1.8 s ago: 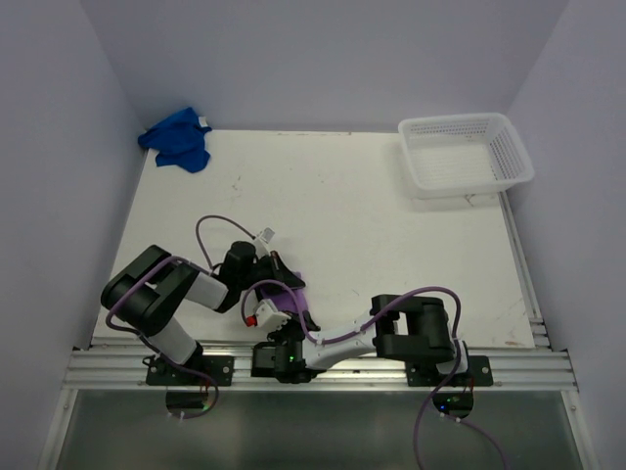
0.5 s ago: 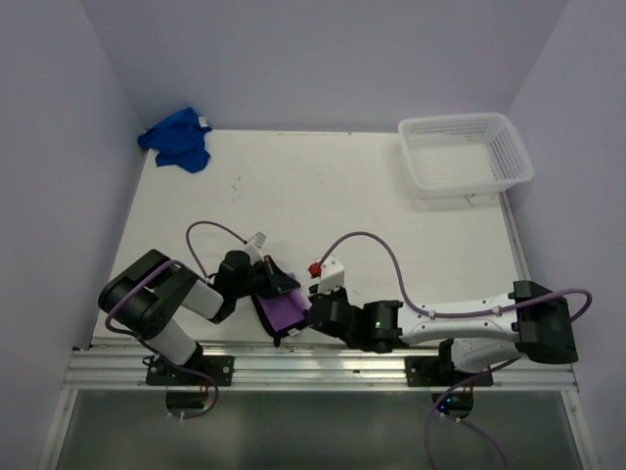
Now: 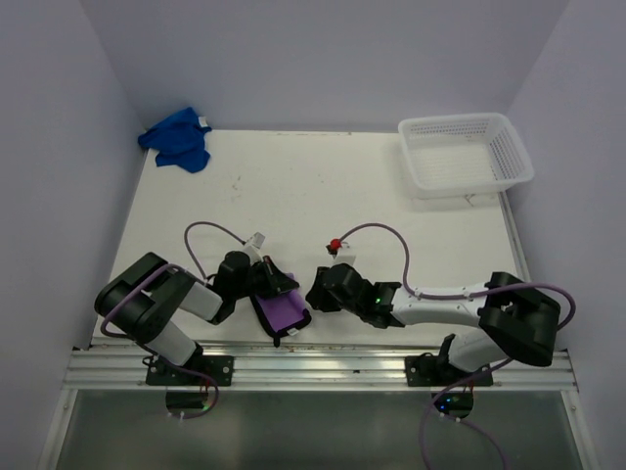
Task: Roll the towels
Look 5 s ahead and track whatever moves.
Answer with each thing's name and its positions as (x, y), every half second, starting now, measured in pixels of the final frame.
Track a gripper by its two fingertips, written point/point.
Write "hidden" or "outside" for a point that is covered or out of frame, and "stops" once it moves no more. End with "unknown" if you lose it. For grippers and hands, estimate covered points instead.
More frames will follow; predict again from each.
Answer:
robot's left gripper: (298, 283)/(298, 283) (296, 284)/(296, 284) (295, 284)/(295, 284) (292, 284)/(292, 284) (286, 263)/(289, 262) (285, 259)/(293, 257) (277, 272)/(292, 269) (283, 286)/(298, 284) (284, 291)/(296, 290) (285, 290)/(292, 290) (294, 292)/(294, 291)
robot's right gripper: (306, 297)/(313, 296) (296, 307)/(308, 306) (287, 316)/(299, 314) (292, 318)/(293, 318) (301, 320)/(302, 320) stops

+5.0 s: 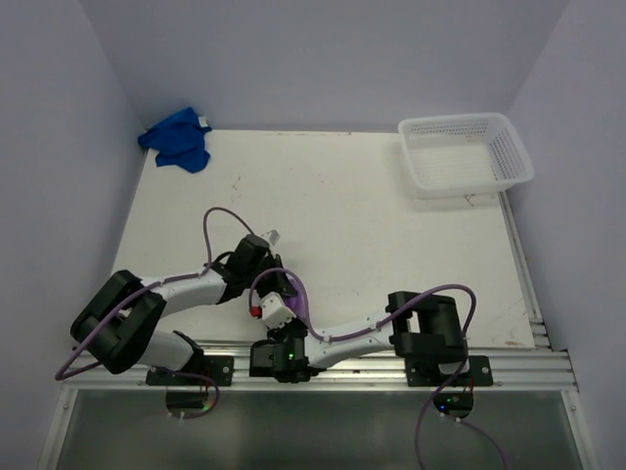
purple towel with black trim: (285, 307) (285, 308) (286, 308) (285, 308) (284, 307) (283, 307) (273, 310) stops
robot's left gripper: (294, 292)/(295, 292) (293, 293)/(293, 293) (289, 291)/(289, 291) (287, 289)/(287, 288) (285, 287)/(285, 287) (283, 288)/(283, 288) (269, 267)/(280, 264) (264, 277)/(277, 273) (272, 288)/(286, 285) stops
robot's right gripper: (302, 321)/(302, 320) (294, 330)/(298, 325) (291, 345)/(301, 334) (312, 314)/(324, 310) (298, 315)/(311, 313) (303, 314)/(303, 314) (297, 317)/(298, 317) (296, 317)/(296, 317) (296, 317)/(296, 317) (295, 318)/(296, 318) (290, 320)/(290, 320)

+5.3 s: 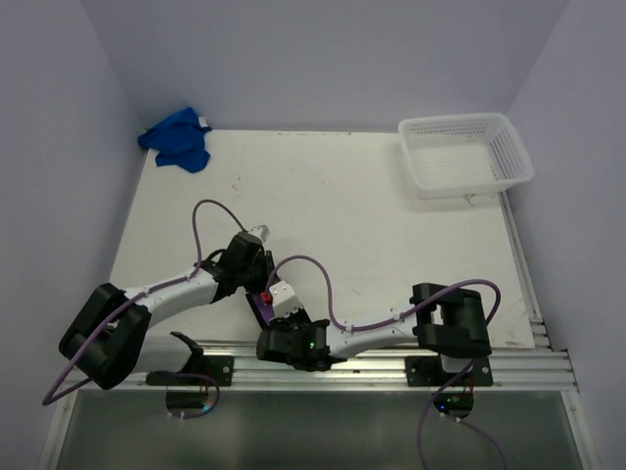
purple towel with black trim: (273, 310) (277, 310) (281, 311) (287, 309) (291, 309) (290, 313) (289, 307) stops
robot's left gripper: (275, 286)/(280, 286) (281, 286)/(281, 286) (282, 293)/(282, 293) (292, 285)/(292, 285) (291, 289)/(291, 289) (289, 293)/(289, 293) (285, 283)/(285, 283) stops
robot's right gripper: (293, 318)/(293, 318) (297, 317)/(297, 317) (292, 330)/(292, 330) (298, 323)/(298, 323) (303, 327)/(303, 327) (302, 333)/(303, 332) (299, 343)/(310, 329) (315, 299)/(328, 296) (298, 307)/(310, 307) (292, 305)/(309, 305) (286, 300)/(305, 295)

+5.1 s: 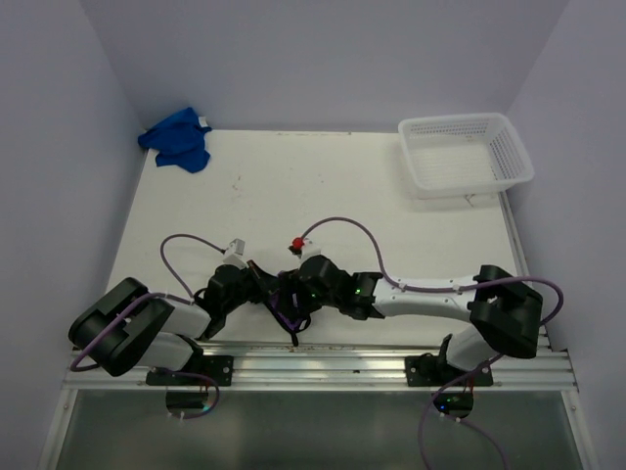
purple towel with black trim: (287, 304) hidden hidden hidden (290, 311) (286, 317) (283, 320) stops
robot's left gripper: (283, 280)/(283, 280) (283, 280)/(283, 280) (283, 280)/(283, 280) (285, 282)/(285, 282) (285, 290)/(285, 290) (265, 274)/(272, 271) (271, 262)/(279, 260) (289, 289)/(289, 289) (285, 308)/(285, 308) (284, 307)/(284, 307) (284, 303)/(284, 303)
robot's right gripper: (277, 307)/(296, 299) (302, 310)/(316, 301) (311, 305)/(311, 305) (305, 316)/(306, 315) (303, 327)/(304, 327) (302, 335)/(302, 334) (301, 335)/(301, 335) (298, 337)/(298, 336) (297, 338)/(297, 337) (299, 345)/(299, 336) (306, 355)/(311, 341)

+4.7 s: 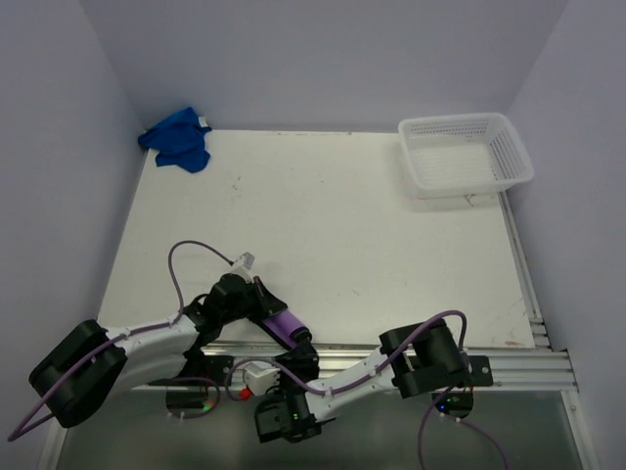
purple towel with black trim: (282, 324) (281, 323) (282, 323) (281, 323) (279, 323) (278, 324) (282, 318) (287, 313) stops
robot's left gripper: (285, 304)/(285, 304) (283, 302)/(283, 302) (282, 301)/(282, 301) (282, 300)/(282, 300) (281, 300)/(281, 300) (280, 297)/(285, 295) (285, 277)/(292, 274) (287, 284)/(295, 281) (294, 275)/(302, 272) (293, 291)/(300, 289) (292, 295)/(298, 292)
robot's right gripper: (303, 350)/(304, 339) (306, 355)/(314, 341) (298, 309)/(314, 299) (285, 326)/(300, 319) (287, 330)/(295, 326) (289, 332)/(293, 329) (293, 327)/(297, 324) (299, 318)/(303, 315) (298, 318)/(302, 315) (297, 319)/(303, 315) (296, 322)/(308, 313)

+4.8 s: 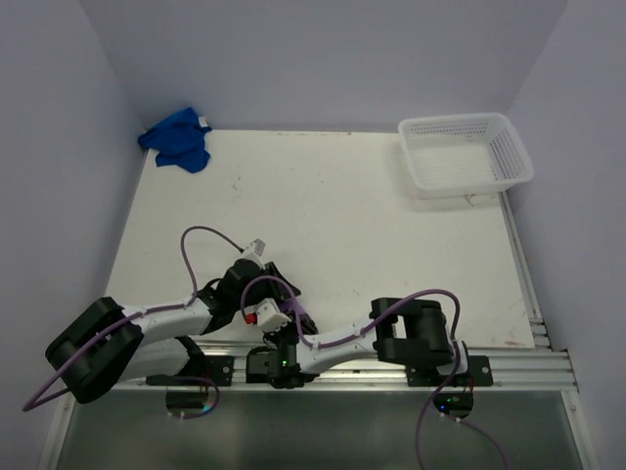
purple towel with black trim: (291, 312) (292, 313) (292, 315) (292, 315) (292, 315) (292, 316) (287, 317) (286, 317) (309, 299) (341, 260) (366, 203)
robot's left gripper: (292, 294)/(299, 292) (292, 297)/(298, 294) (294, 296)/(300, 294) (295, 297)/(300, 296) (295, 298)/(300, 296) (292, 297)/(298, 295) (286, 298)/(291, 296) (271, 269)/(278, 266) (245, 230)/(255, 226) (232, 224)/(244, 221) (229, 225)/(241, 223)
robot's right gripper: (296, 321)/(305, 314) (295, 328)/(310, 317) (286, 323)/(310, 309) (293, 306)/(311, 299) (291, 314)/(305, 309) (286, 318)/(300, 313) (282, 323)/(289, 319) (285, 325)/(291, 322) (311, 307)/(318, 305) (340, 266)/(346, 264) (358, 213)/(364, 211)

